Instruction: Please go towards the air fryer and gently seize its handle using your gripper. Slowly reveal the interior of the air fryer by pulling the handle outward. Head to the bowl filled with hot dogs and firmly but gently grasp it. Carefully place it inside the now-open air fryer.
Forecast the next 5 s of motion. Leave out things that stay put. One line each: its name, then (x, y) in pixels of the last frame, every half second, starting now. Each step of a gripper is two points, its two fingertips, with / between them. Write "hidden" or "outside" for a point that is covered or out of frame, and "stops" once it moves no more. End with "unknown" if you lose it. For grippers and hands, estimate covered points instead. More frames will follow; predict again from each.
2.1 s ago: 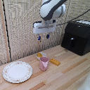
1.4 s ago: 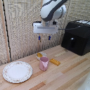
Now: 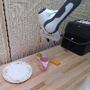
gripper: (55, 43)/(49, 41) (59, 42)/(53, 40) (63, 39)/(57, 37) (67, 39)/(61, 37) (71, 39)/(65, 37) (72, 41)/(67, 39) (74, 43)/(69, 40) (75, 44)/(69, 41) (73, 43)/(70, 42) (73, 43)/(70, 42) (72, 44)/(69, 43)

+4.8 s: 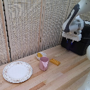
black air fryer basket: (77, 42) (76, 43) (75, 43) (74, 44) (72, 44) (71, 45) (69, 47) (68, 48) stops
gripper: (72, 43)/(69, 43) (71, 44)/(68, 43) (70, 44)/(67, 43) (68, 44)/(65, 43) (65, 44)/(63, 43) (64, 45)/(62, 44) (61, 50)/(58, 48) (58, 50)/(56, 49) (59, 47)/(54, 44) (58, 43)/(53, 41) (54, 44)/(48, 42)

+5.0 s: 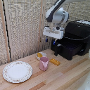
small white bowl with hot dog: (41, 56) (41, 56) (41, 56) (41, 56) (42, 56) (42, 54) (41, 52) (41, 50) (46, 43) (51, 37) (56, 31)
gripper: (54, 44)/(48, 42) (54, 46)/(46, 45) (52, 50)/(44, 49) (51, 54)/(44, 53) (51, 57)/(44, 56) (49, 58)/(44, 58) (46, 57)/(45, 57) (46, 51)/(46, 51) (49, 41)/(49, 41) (54, 36)/(54, 36) (61, 33)/(61, 33)

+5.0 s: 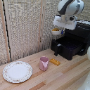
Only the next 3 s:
small white bowl with hot dog: (56, 31) (61, 35) (66, 38) (64, 41) (63, 43) (62, 44) (62, 44)
gripper: (61, 33)/(61, 33) (68, 35)/(68, 35) (72, 40)/(71, 40) (72, 45)/(71, 44) (67, 46)/(67, 46) (66, 48)/(66, 47) (68, 47)/(65, 46)

